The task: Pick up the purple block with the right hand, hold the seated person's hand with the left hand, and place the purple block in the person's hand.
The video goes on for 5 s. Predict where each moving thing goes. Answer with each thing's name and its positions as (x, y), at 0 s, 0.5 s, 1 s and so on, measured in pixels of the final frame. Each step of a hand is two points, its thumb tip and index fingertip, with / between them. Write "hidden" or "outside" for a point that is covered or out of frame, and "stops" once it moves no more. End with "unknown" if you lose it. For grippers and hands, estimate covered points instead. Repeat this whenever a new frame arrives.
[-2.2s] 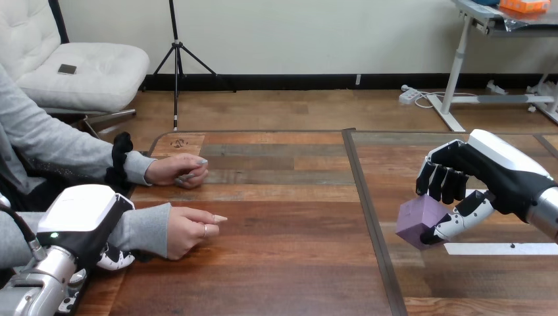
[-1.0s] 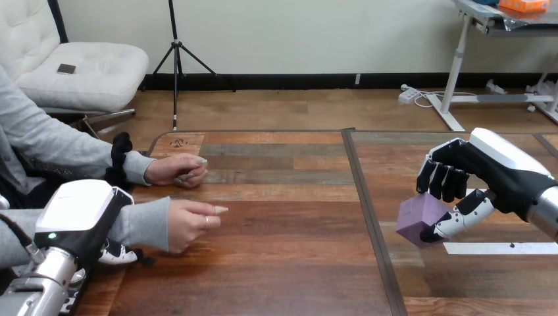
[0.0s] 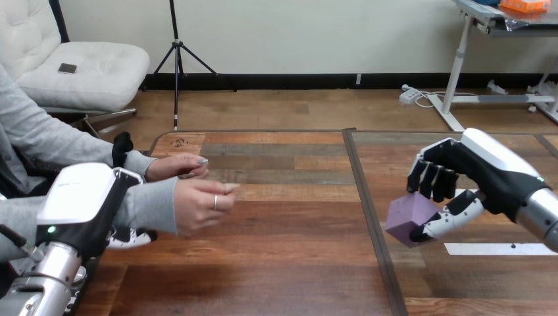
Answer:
purple block: (412, 219) (398, 220) (393, 220) (386, 220) (376, 217) (365, 213) (353, 211) (343, 209) (330, 204) (317, 203) (304, 204)
left robot hand: (154, 235)/(146, 194) (168, 218)/(157, 177) (178, 215)/(165, 174) (188, 212)/(173, 172) (193, 214)/(178, 174) (198, 216)/(183, 175) (203, 217)/(188, 177) (207, 217)/(192, 179) (212, 217)/(196, 180) (215, 218)/(199, 180) (217, 219)/(202, 180)
right robot hand: (412, 236)/(411, 191) (398, 237)/(398, 191) (392, 237)/(392, 192) (384, 236)/(386, 192) (374, 232)/(375, 189) (363, 229)/(365, 185) (352, 227)/(353, 183) (341, 225)/(343, 181) (327, 221)/(330, 176) (315, 222)/(316, 176) (303, 224)/(301, 179)
human hand (with ring) on the right: (237, 186)/(233, 203) (248, 157)/(265, 177) (258, 160)/(280, 182) (267, 162)/(292, 186) (270, 167)/(298, 191) (274, 172)/(304, 196) (278, 176)/(309, 200) (280, 183)/(315, 199) (282, 189)/(321, 197) stops

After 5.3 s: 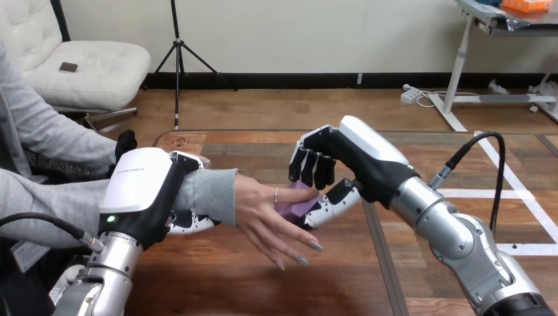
purple block: (296, 204) (295, 204) (293, 204) (292, 204) (291, 203) (290, 202) (291, 199) (293, 194) (296, 190) (303, 180) (304, 172)
left robot hand: (219, 220)/(203, 181) (219, 220)/(203, 181) (219, 220)/(203, 181) (219, 220)/(202, 181) (218, 219)/(202, 180) (218, 218)/(201, 179) (217, 216)/(201, 177) (220, 215)/(206, 174) (228, 214)/(218, 167) (237, 210)/(224, 162) (237, 210)/(223, 161)
right robot hand: (296, 225)/(293, 180) (295, 225)/(291, 181) (294, 225)/(290, 182) (293, 225)/(289, 182) (292, 224)/(289, 181) (291, 223)/(287, 179) (289, 219)/(286, 175) (286, 213)/(281, 164) (284, 205)/(271, 150) (286, 192)/(274, 147) (292, 192)/(290, 145)
human hand (with ring) on the right: (283, 190)/(317, 193) (282, 190)/(316, 193) (282, 190)/(315, 193) (281, 190)/(314, 193) (280, 189)/(313, 192) (279, 188)/(311, 190) (278, 184)/(309, 186) (281, 180)/(309, 181) (285, 175)/(312, 177) (292, 166)/(318, 165) (295, 157)/(317, 155)

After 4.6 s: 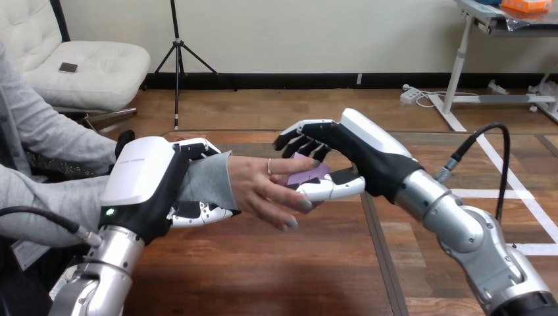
purple block: (304, 178) (303, 171) (298, 160) (298, 171) (297, 182) (284, 199) (251, 212) (218, 209) (194, 206) (198, 208) (199, 209)
left robot hand: (239, 210)/(225, 161) (237, 210)/(222, 161) (231, 209)/(215, 157) (213, 201)/(203, 158) (195, 194)/(191, 160) (187, 201)/(190, 169) (190, 218)/(200, 179) (183, 214)/(202, 173) (177, 211)/(203, 168) (177, 218)/(201, 176) (178, 225)/(200, 188)
right robot hand: (287, 189)/(276, 147) (293, 193)/(294, 145) (315, 203)/(319, 151) (343, 197)/(332, 158) (372, 192)/(345, 164) (391, 192)/(351, 175) (395, 200)/(349, 187) (398, 210)/(349, 193) (402, 219)/(350, 200) (412, 219)/(361, 202) (420, 216)/(371, 197)
human hand (with ring) on the right: (294, 163)/(319, 162) (296, 155)/(316, 153) (307, 134)/(289, 132) (307, 148)/(301, 148) (307, 161)/(312, 164) (285, 181)/(307, 188) (240, 199)/(274, 211) (207, 197)/(236, 213) (183, 196)/(209, 215) (186, 195)/(214, 217) (187, 194)/(214, 218)

